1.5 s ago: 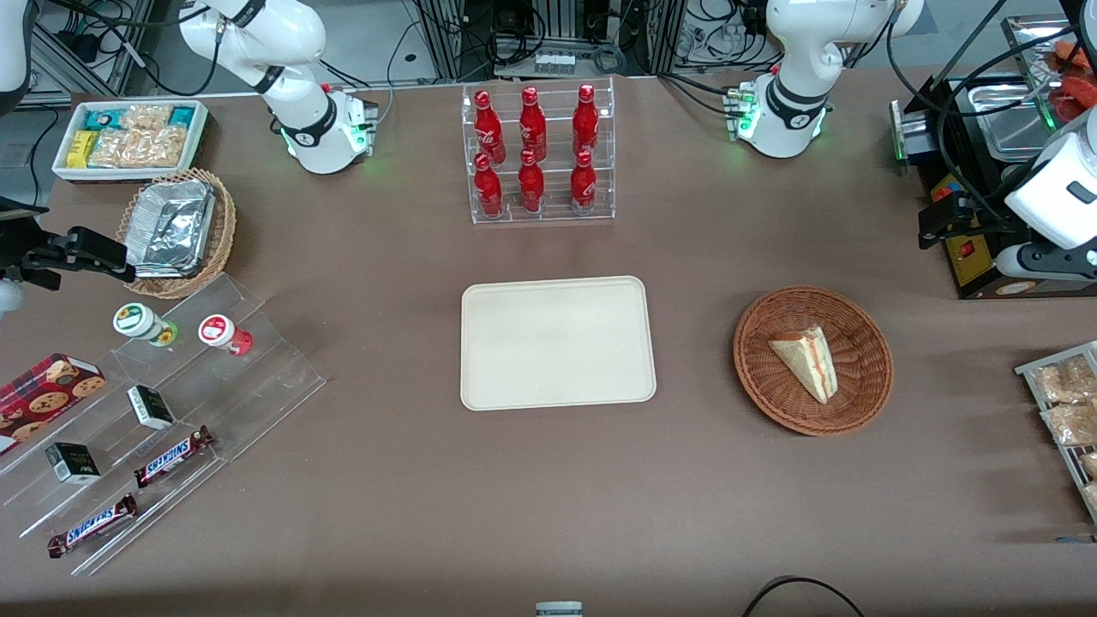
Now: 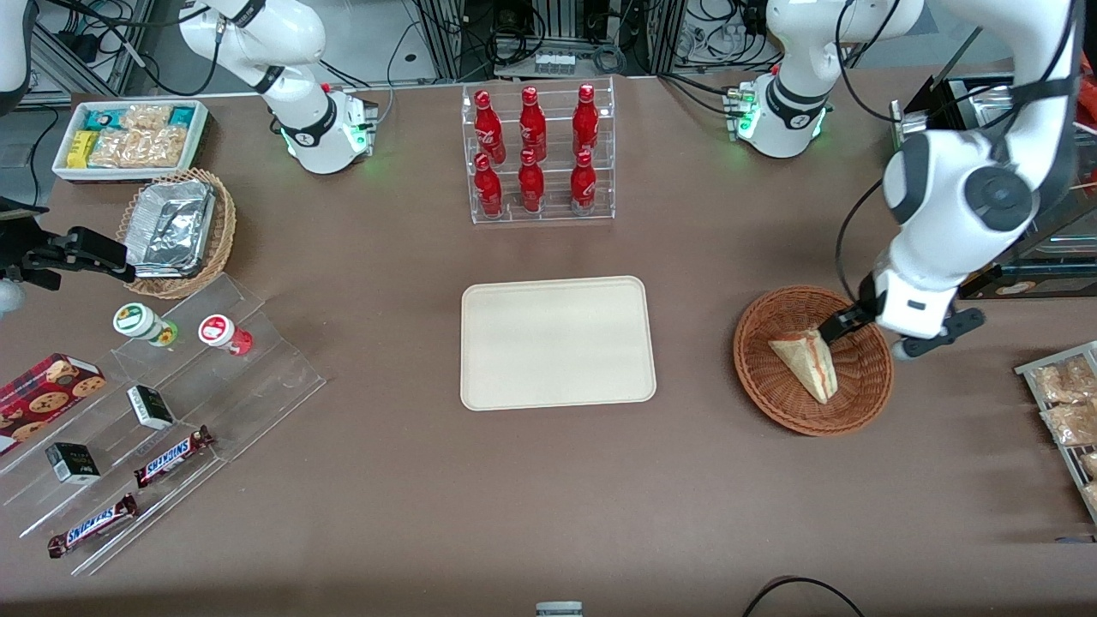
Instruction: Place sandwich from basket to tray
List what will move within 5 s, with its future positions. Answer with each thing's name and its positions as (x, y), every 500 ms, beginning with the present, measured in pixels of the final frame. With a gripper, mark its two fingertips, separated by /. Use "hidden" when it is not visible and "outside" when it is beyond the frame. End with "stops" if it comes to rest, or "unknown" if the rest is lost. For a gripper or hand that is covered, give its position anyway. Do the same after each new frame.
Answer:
triangular sandwich: (809, 362) (809, 362) (809, 362) (809, 362) (809, 362) (771, 357) (715, 351) (597, 339) (554, 330) stops
gripper: (826, 340)/(870, 318) (806, 346)/(847, 325) (794, 345)/(834, 324) (790, 349)/(829, 329) (799, 348)/(817, 339) (813, 342)/(822, 339) (710, 316)/(719, 315) (583, 307)/(591, 307) (550, 304)/(557, 304) (546, 307)/(557, 307) (555, 324)/(603, 318)

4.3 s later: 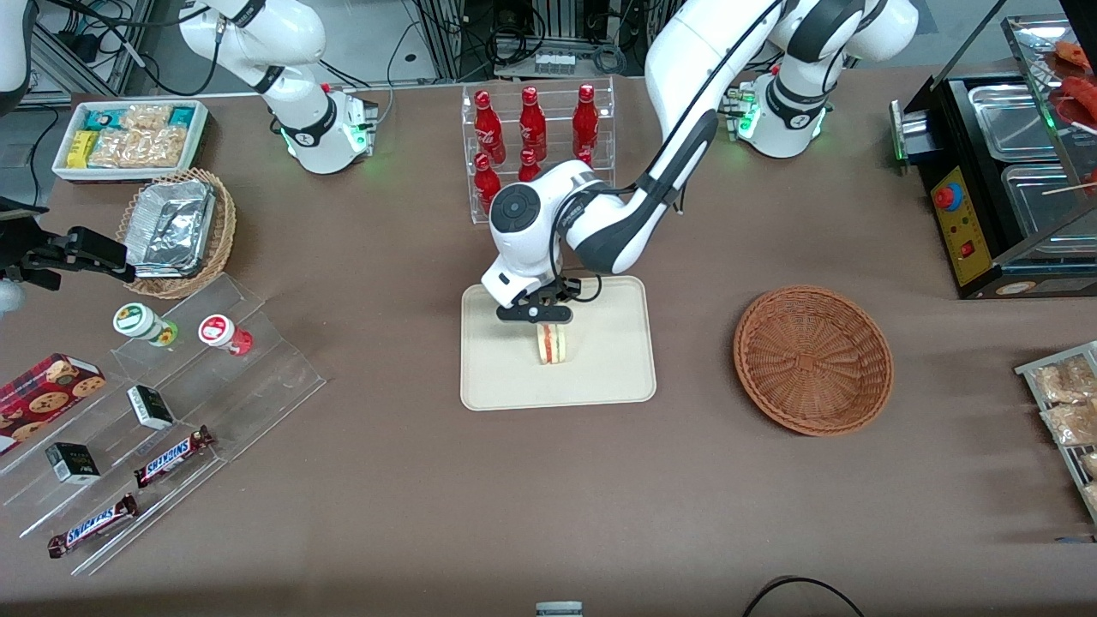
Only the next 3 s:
gripper: (548, 305)/(555, 305) (538, 316)/(571, 315) (641, 326)/(698, 310) (782, 305)/(846, 288) (879, 266)/(947, 256) (902, 225)/(973, 221) (898, 233)/(969, 231)

